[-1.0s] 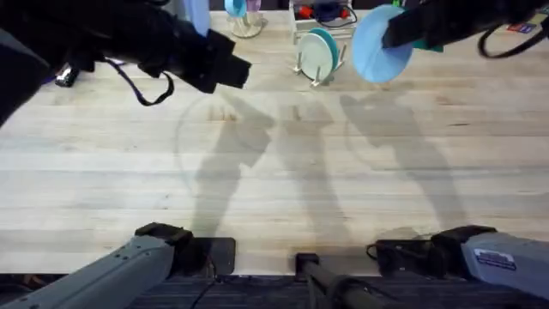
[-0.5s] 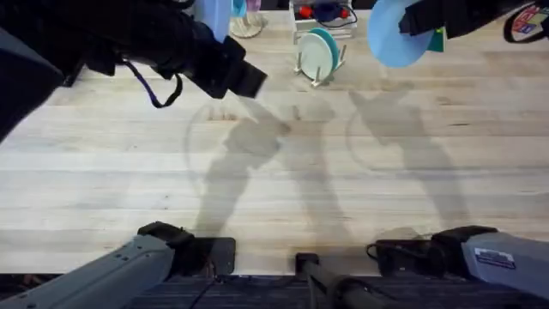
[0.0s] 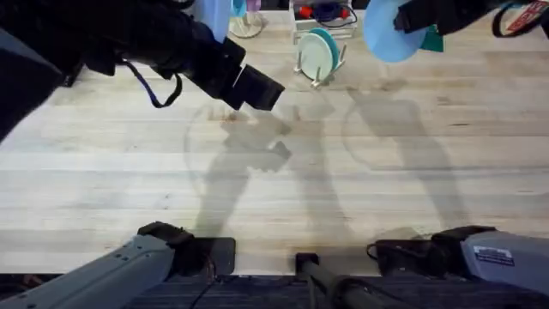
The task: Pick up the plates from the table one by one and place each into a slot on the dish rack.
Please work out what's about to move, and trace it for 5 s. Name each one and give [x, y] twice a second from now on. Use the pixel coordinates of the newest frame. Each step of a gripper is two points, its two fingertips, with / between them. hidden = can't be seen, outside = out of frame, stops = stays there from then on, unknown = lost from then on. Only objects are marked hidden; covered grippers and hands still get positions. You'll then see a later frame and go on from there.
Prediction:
light blue plate: [395, 25] [389, 7] [379, 0] [369, 0] [361, 0] [355, 0] [350, 5] [345, 16] [341, 28] [334, 37] [328, 46]
robot's right gripper: [401, 22]/[401, 22] outside outside outside outside outside outside [348, 18]/[348, 18] [343, 24]/[343, 24] [336, 36]/[336, 36] [333, 34]/[337, 32]

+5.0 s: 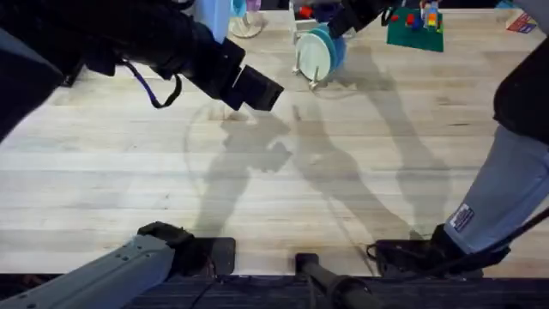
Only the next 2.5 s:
robot's right gripper: [333, 34]/[337, 32] [332, 35]/[338, 31] [341, 21]/[361, 7] [349, 29]/[383, 3] [355, 41]/[392, 20] [363, 97]/[399, 76]

